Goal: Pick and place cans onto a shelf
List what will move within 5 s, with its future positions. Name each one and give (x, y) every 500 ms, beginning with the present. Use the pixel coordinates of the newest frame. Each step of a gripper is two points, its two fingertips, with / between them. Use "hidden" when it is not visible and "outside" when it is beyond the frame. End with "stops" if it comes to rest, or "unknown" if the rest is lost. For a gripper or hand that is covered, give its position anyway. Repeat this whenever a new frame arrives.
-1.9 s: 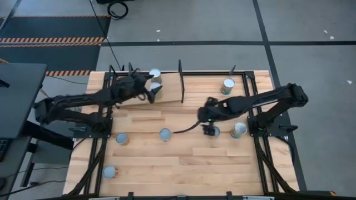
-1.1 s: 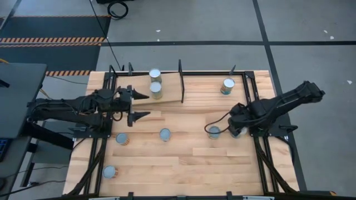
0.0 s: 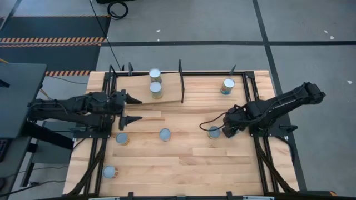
tin can with blue and pink label: (236, 129) (202, 111) (177, 97) (170, 92) hidden (170, 117) (169, 119) stops
robot's left gripper: (142, 103)/(142, 117) (137, 101)/(138, 115) (135, 99)/(135, 114) (135, 96)/(136, 110) (139, 106)/(140, 120) (140, 115)/(139, 130) (146, 114)/(146, 130) (158, 111)/(161, 125) (166, 112)/(169, 125) (168, 111)/(172, 123) (170, 112)/(173, 125)
robot's right gripper: (229, 132)/(237, 127) (201, 115)/(208, 105) (179, 104)/(180, 92) (174, 98)/(173, 87) (175, 104)/(172, 93) (180, 122)/(176, 112) (176, 124)/(172, 112) (191, 120)/(190, 106) (197, 122)/(199, 109) stops

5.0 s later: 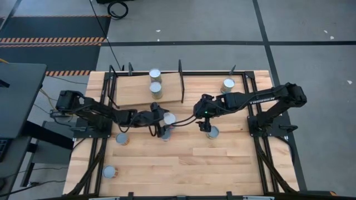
tin can with blue and pink label: (169, 121) (170, 120) (170, 120) (172, 109) (173, 92) (171, 80) stops
robot's left gripper: (170, 112)/(173, 125) (168, 111)/(172, 123) (170, 112)/(174, 123) (176, 107)/(178, 118) (171, 83)/(174, 93) (171, 72)/(175, 82) (170, 69)/(175, 79) stops

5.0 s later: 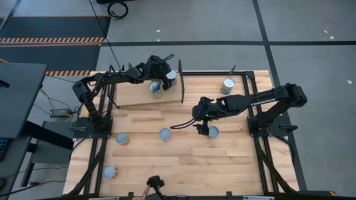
tin can with teal and orange label: (228, 86) (228, 86) (228, 86) (228, 86) hidden hidden (227, 87) (224, 89) (221, 91) (221, 91) (218, 91)
robot's left gripper: (170, 69)/(175, 79) (170, 69)/(175, 79) (169, 67)/(175, 78) (165, 67)/(170, 79) (158, 95)/(159, 108) (156, 109)/(154, 123) (155, 114)/(152, 129) (154, 114)/(152, 128) stops
robot's right gripper: (193, 126)/(194, 112) (193, 126)/(194, 112) (193, 126)/(194, 112) (195, 110)/(199, 97) (218, 84)/(231, 80) (222, 81)/(234, 80) (222, 83)/(235, 82) (221, 84)/(230, 83) (216, 87)/(227, 84) (217, 88)/(229, 85) (214, 89)/(223, 87)

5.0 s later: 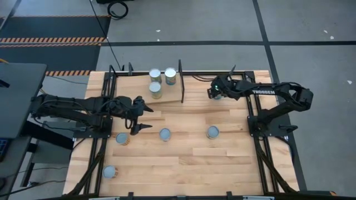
tin can with teal and orange label: (218, 91) (201, 79) (188, 84) (175, 89) (170, 91) stops
robot's left gripper: (153, 111)/(152, 126) (145, 104)/(145, 119) (144, 103)/(143, 118) (143, 103)/(142, 118) (142, 103)/(142, 117) (142, 103)/(142, 117) (142, 102)/(142, 117) (142, 101)/(142, 116) (141, 93)/(145, 106) (140, 85)/(145, 89) (145, 86)/(146, 86)
robot's right gripper: (214, 89)/(223, 87) (197, 79)/(205, 72) (167, 89)/(171, 77) (165, 97)/(166, 85) (167, 98)/(167, 87) (168, 97)/(168, 85) (168, 95)/(168, 82) (169, 93)/(169, 80) (169, 97)/(170, 82) (188, 94)/(191, 78) (191, 93)/(194, 77)

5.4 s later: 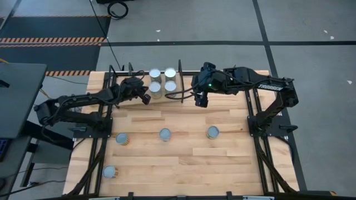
robot's left gripper: (148, 88)/(149, 88) (149, 88)/(150, 88) (149, 85)/(150, 85) (143, 74)/(143, 74) (148, 74)/(148, 74) (150, 75)/(150, 75) (143, 76)/(143, 76) (140, 83)/(140, 83) stops
robot's right gripper: (191, 92)/(194, 77) (191, 92)/(194, 77) (191, 94)/(194, 78) (191, 94)/(195, 79) (191, 96)/(195, 80) (191, 95)/(195, 80) (181, 99)/(184, 84) (182, 95)/(186, 80) stops

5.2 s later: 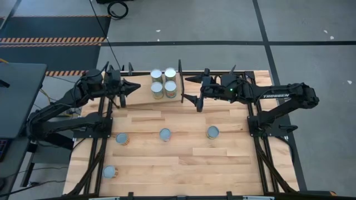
robot's left gripper: (140, 85)/(140, 85) (141, 86)/(141, 86) (141, 86)/(141, 86) (141, 82)/(141, 82) (142, 80)/(142, 81) (146, 118)/(146, 118) (147, 129)/(147, 130) (157, 126)/(158, 138) (165, 127)/(165, 141) (167, 128)/(168, 140) (165, 124)/(166, 134)

